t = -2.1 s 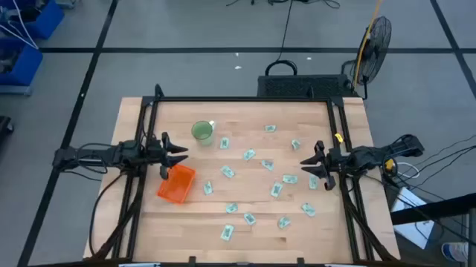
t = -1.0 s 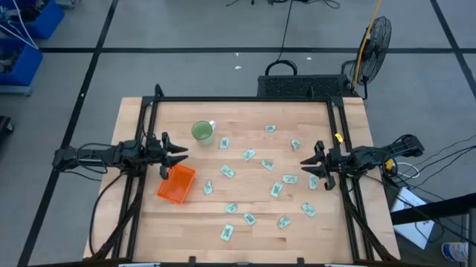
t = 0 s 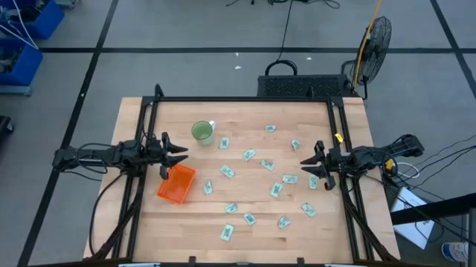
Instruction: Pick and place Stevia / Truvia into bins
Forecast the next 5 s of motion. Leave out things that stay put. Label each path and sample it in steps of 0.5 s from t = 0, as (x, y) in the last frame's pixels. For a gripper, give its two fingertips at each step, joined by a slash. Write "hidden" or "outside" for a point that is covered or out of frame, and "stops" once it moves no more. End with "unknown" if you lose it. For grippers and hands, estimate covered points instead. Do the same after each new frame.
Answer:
robot's left gripper: (188, 150)/(188, 157) (188, 150)/(188, 157) (188, 150)/(188, 157) (188, 150)/(188, 157) (187, 143)/(188, 149) (185, 141)/(186, 147) (184, 135)/(185, 142) (210, 134)/(211, 141) (220, 137)/(222, 144) (221, 133)/(223, 141) (214, 110)/(218, 116)
robot's right gripper: (302, 168)/(301, 164) (302, 168)/(301, 164) (302, 168)/(301, 164) (302, 168)/(301, 164) (302, 168)/(301, 164) (302, 168)/(301, 164) (302, 168)/(301, 164) (302, 177)/(301, 172) (303, 175)/(302, 170) (308, 165)/(307, 160) (300, 142)/(302, 138)

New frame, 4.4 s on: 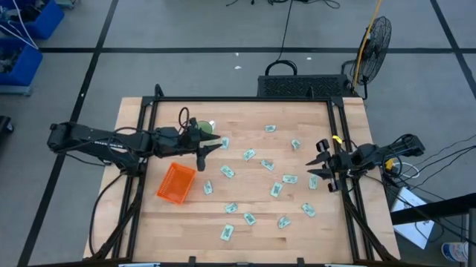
green sweetener packet: (295, 144) (295, 144) (295, 144) (295, 144) (295, 144) (294, 141) (294, 141) (293, 141) (287, 141) (269, 142) (263, 137)
robot's left gripper: (221, 136)/(223, 143) (216, 115)/(220, 122) (211, 100)/(215, 105) (212, 101)/(216, 106) (213, 102)/(217, 108) (212, 101)/(216, 107) (212, 101)/(217, 107) (212, 101)/(216, 106) (214, 104)/(218, 110) (233, 129)/(235, 134) (247, 139)/(249, 143)
robot's right gripper: (308, 170)/(307, 165) (301, 144)/(303, 140) (296, 137)/(300, 133) (298, 145)/(305, 140) (298, 146)/(304, 141) (294, 146)/(301, 141) (291, 139)/(297, 134) (289, 142)/(295, 137) (287, 141)/(287, 141) (268, 138)/(268, 138) (263, 135)/(263, 135)

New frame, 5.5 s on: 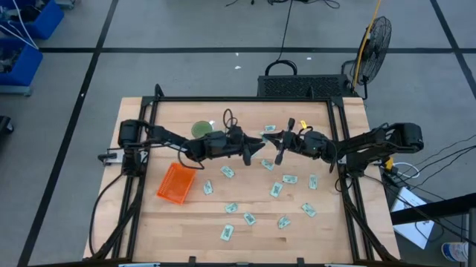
green sweetener packet: (263, 137) (263, 137) (263, 137) (263, 137) (248, 140) (224, 143) hidden hidden (184, 181) stops
robot's left gripper: (263, 141)/(265, 145) (262, 141)/(265, 145) (262, 137)/(265, 141) (264, 138)/(264, 139) (257, 138)/(257, 138) (191, 163)/(191, 163) (176, 177)/(176, 178) (183, 179)/(185, 182) (202, 157)/(203, 160) (204, 142)/(205, 145) (203, 142)/(205, 145)
robot's right gripper: (263, 135)/(263, 135) (263, 135)/(264, 135) (263, 135)/(263, 135) (263, 136)/(264, 135) (263, 140)/(265, 133) (266, 144)/(268, 137) (266, 143)/(268, 137) (266, 143)/(269, 135) (260, 136)/(264, 129) (265, 128)/(270, 122) (266, 129)/(270, 124)

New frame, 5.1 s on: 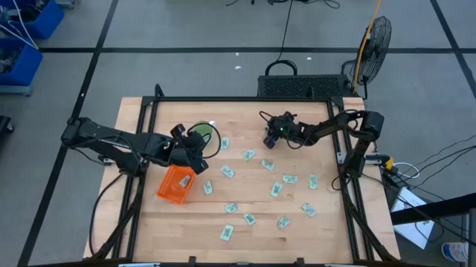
green sweetener packet: (270, 128) hidden hidden hidden hidden hidden (254, 137) (248, 155) (247, 159) stops
robot's left gripper: (203, 142)/(205, 145) (203, 143)/(205, 146) (206, 148)/(207, 151) (206, 149)/(208, 151) (206, 149)/(208, 151) (206, 149)/(208, 151) (208, 150)/(210, 152) (227, 157)/(228, 162) (243, 156)/(243, 167) (247, 161)/(247, 167) (246, 160)/(246, 160)
robot's right gripper: (267, 129)/(270, 125) (255, 136)/(256, 136) (257, 139)/(259, 134) (259, 139)/(262, 133) (259, 138)/(262, 133) (260, 136)/(262, 135) (250, 139)/(250, 139) (247, 155)/(247, 155) (246, 161)/(246, 161) stops

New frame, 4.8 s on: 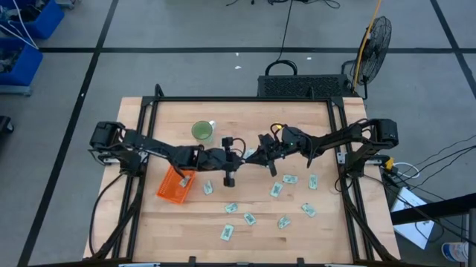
green sweetener packet: (246, 159) hidden hidden hidden hidden hidden (181, 177) stops
green sweetener packet: (267, 164) hidden hidden hidden hidden hidden (267, 164) (267, 164) (263, 161) (251, 155) (245, 150)
robot's left gripper: (247, 160)/(247, 161) (225, 159)/(225, 160) (183, 175)/(183, 176) (176, 175)/(178, 178) (185, 179)/(188, 183) (207, 164)/(210, 170) (213, 157)/(215, 162) (213, 156)/(215, 162) (213, 156)/(215, 162) (213, 151)/(217, 155) (238, 149)/(241, 153)
robot's right gripper: (245, 160)/(245, 160) (246, 163)/(245, 158) (247, 164)/(245, 159) (247, 164)/(246, 159) (247, 164)/(246, 159) (247, 163)/(246, 158) (255, 158)/(255, 153) (263, 162)/(264, 157) (263, 160)/(264, 160) (244, 148)/(244, 148) (243, 141)/(243, 141)

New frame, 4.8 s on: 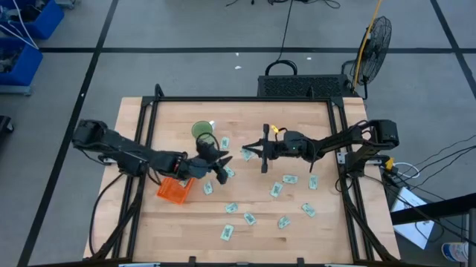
green sweetener packet: (245, 151) (245, 148) (245, 146) (245, 145) (238, 149) (205, 165) (183, 178) hidden hidden (180, 177) (180, 177)
robot's left gripper: (230, 152)/(234, 157) (243, 147)/(247, 152) (244, 144)/(248, 148) (247, 143)/(249, 146) (244, 147)/(245, 147) (201, 170)/(201, 170) (179, 181)/(179, 182) (178, 176)/(181, 181) (181, 169)/(184, 173) (196, 152)/(199, 157) (199, 152)/(202, 157)
robot's right gripper: (243, 146)/(243, 146) (243, 140)/(243, 140) (243, 140)/(243, 140) (243, 141)/(243, 141) (243, 144)/(244, 140) (244, 148)/(245, 142) (245, 149)/(245, 143) (244, 149)/(245, 143) (245, 149)/(245, 143) (250, 153)/(251, 148) (250, 153)/(252, 147)

